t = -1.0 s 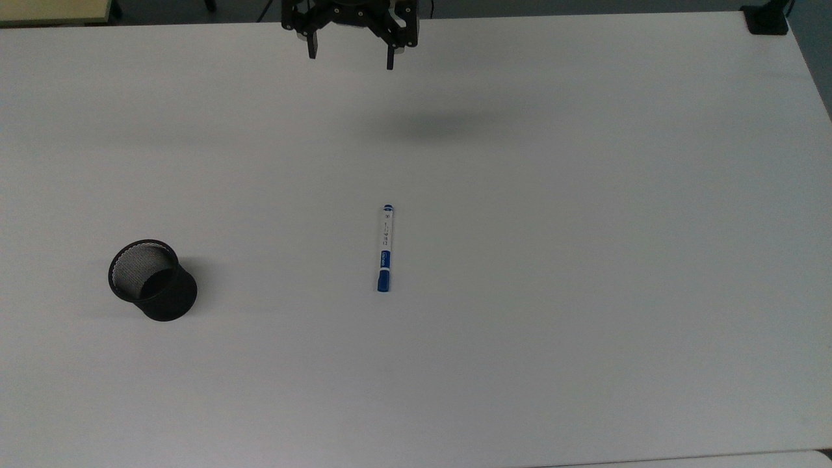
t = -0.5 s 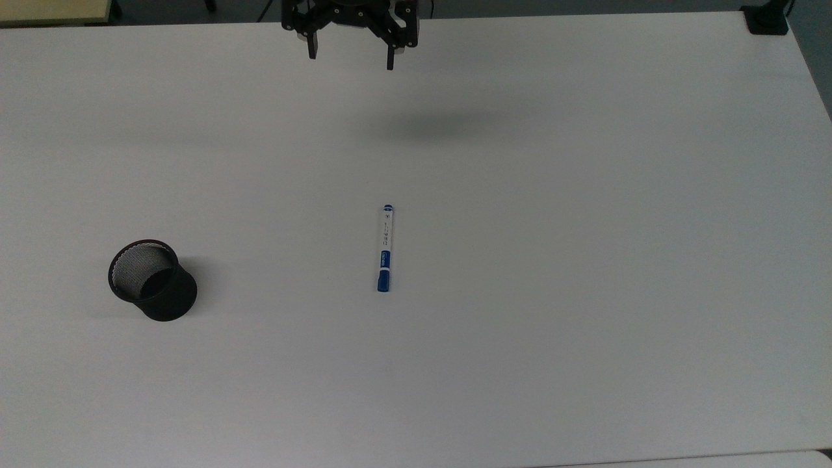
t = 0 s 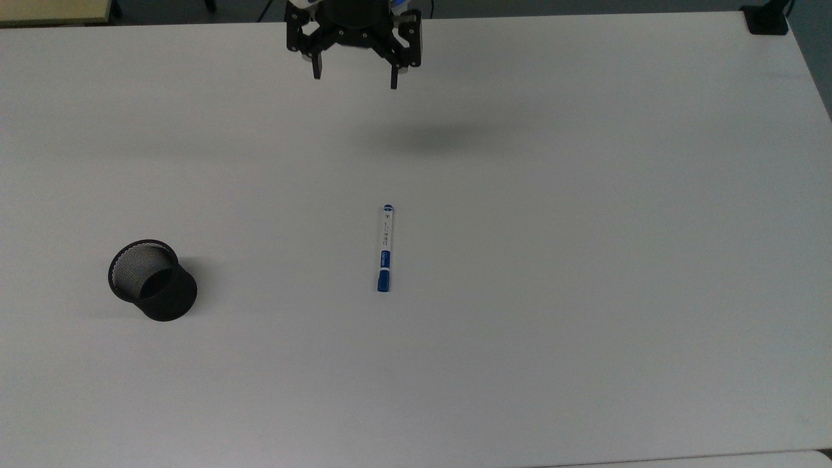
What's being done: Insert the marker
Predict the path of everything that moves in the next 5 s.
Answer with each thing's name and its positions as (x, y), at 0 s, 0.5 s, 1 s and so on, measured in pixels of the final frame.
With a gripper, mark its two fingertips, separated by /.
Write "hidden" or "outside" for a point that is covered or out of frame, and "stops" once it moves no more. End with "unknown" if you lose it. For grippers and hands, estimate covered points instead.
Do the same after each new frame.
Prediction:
blue and white marker: (386, 248) (386, 248) (386, 248) (386, 248) (388, 250) (371, 257) (263, 269) (167, 275) (122, 277) (110, 277) (132, 283)
gripper: (319, 72)/(389, 80) (331, 161)/(397, 167) (346, 242)/(405, 245) (371, 271)/(407, 273) (382, 281)/(400, 282) (371, 290)/(382, 291) (256, 297)/(268, 300) (144, 299)/(156, 304) (82, 295)/(94, 300) (66, 298)/(78, 303) (73, 296)/(94, 306)

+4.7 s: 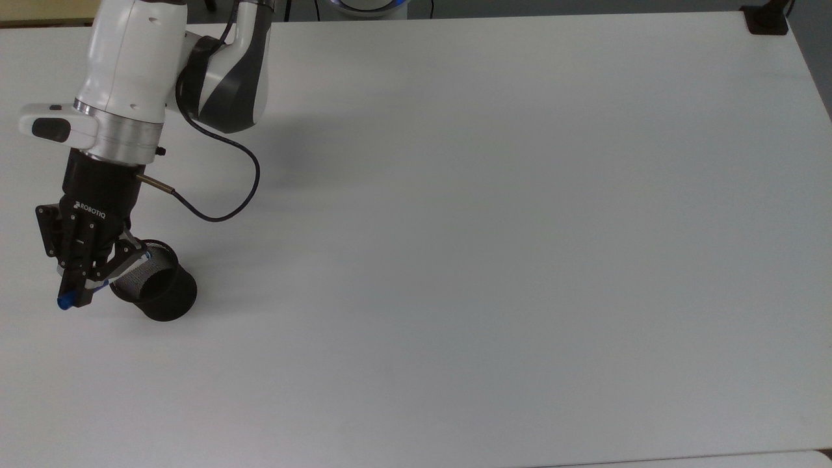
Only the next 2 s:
blue and white marker: (110, 278) (148, 286) stops
gripper: (69, 299)/(80, 304) (67, 289)/(107, 307) (133, 294)/(197, 318) (249, 245)/(318, 265) (310, 136)/(381, 148)

